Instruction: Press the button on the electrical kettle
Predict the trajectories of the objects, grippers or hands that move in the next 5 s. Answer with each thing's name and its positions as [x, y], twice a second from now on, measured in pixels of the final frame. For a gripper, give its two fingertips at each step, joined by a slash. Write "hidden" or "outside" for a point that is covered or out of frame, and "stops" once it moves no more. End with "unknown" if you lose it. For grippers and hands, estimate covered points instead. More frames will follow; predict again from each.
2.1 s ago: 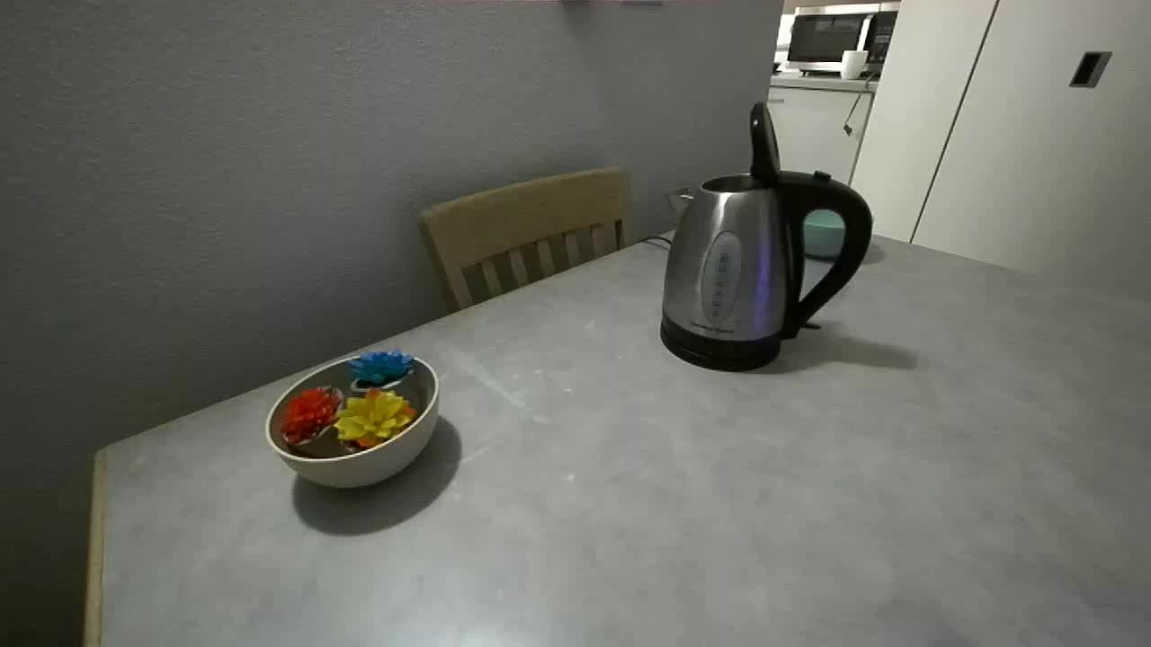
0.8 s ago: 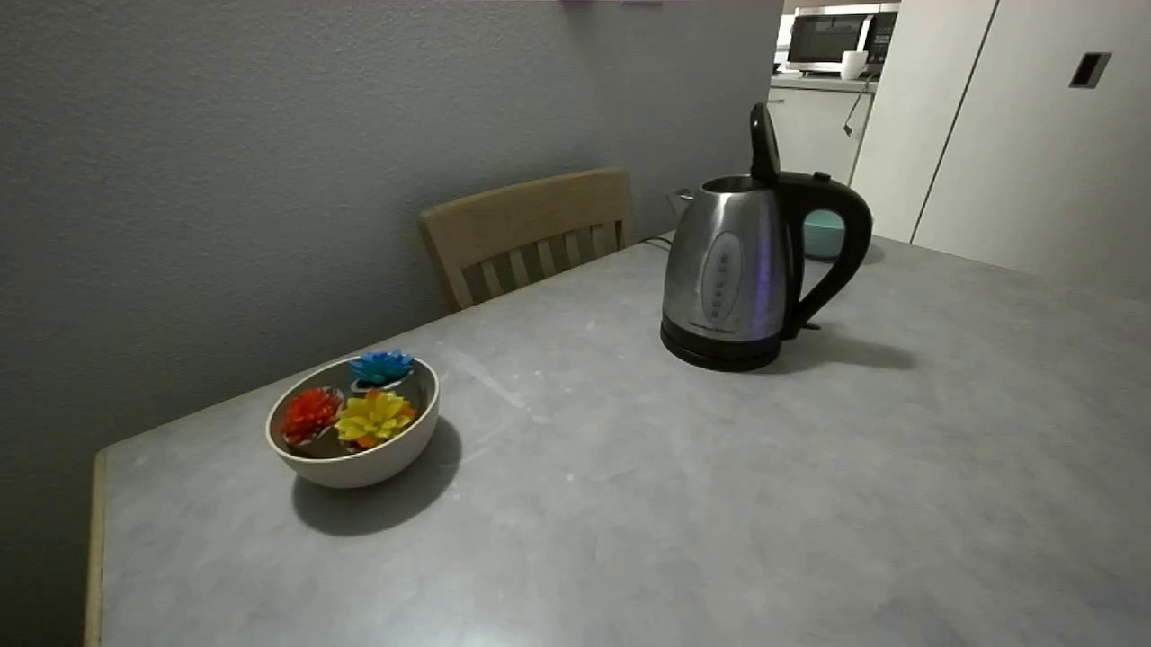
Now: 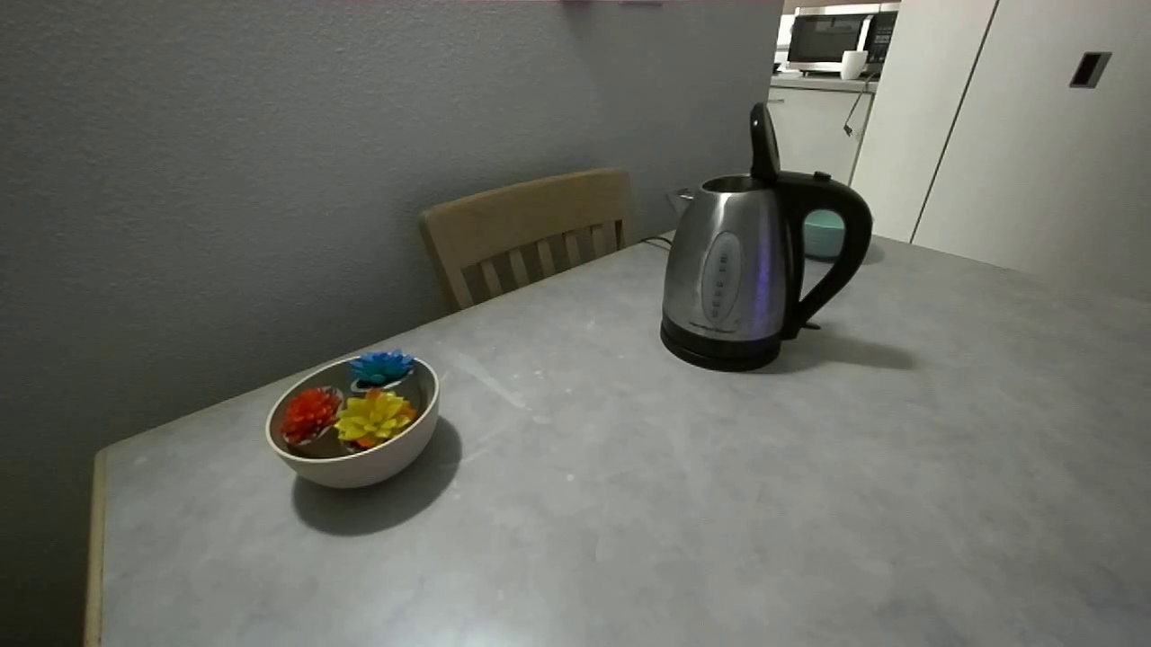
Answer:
gripper: outside outside [942, 94]/[955, 114] [850, 136]/[854, 146] [836, 104]/[836, 105] [815, 149]/[815, 149] [795, 170]/[795, 170] [802, 160]/[802, 160] [832, 168]/[832, 168] stops

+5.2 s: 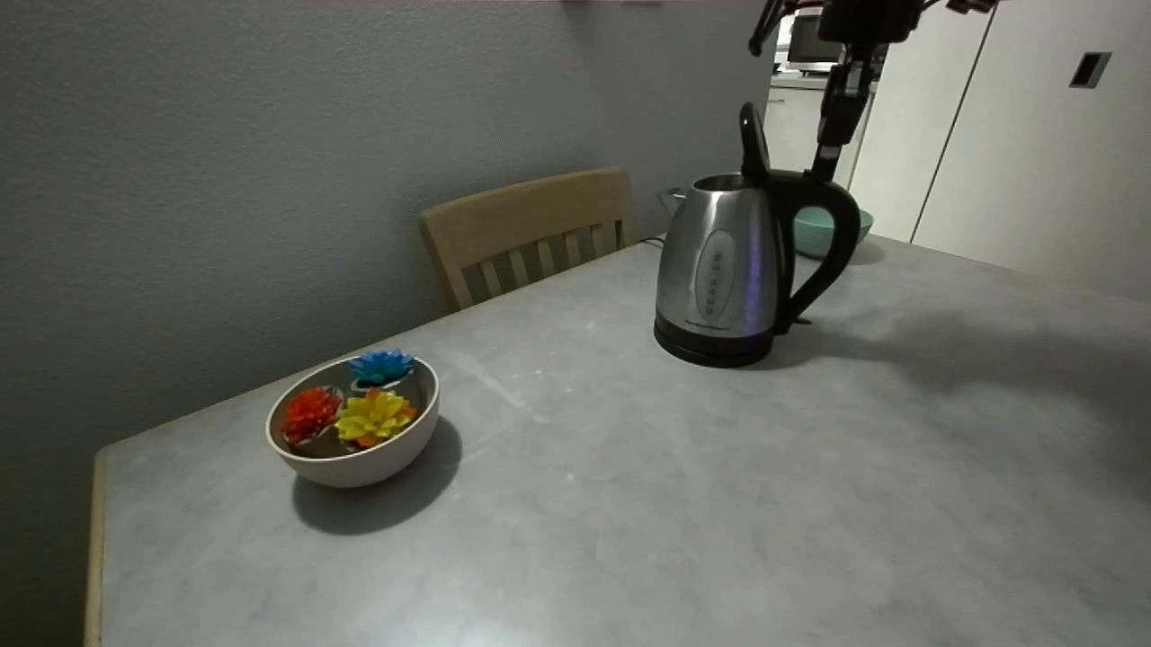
stainless steel electric kettle: [745, 253] [733, 251] [721, 248] stops
gripper: [817, 182]/[817, 182] [786, 180]/[786, 181] [784, 176]/[784, 176] [785, 164]/[785, 165] [784, 153]/[784, 154] [777, 171]/[777, 172] [774, 169]/[774, 169] [824, 139]/[824, 139] [915, 123]/[930, 124] [922, 112]/[979, 109] [914, 106]/[994, 94]

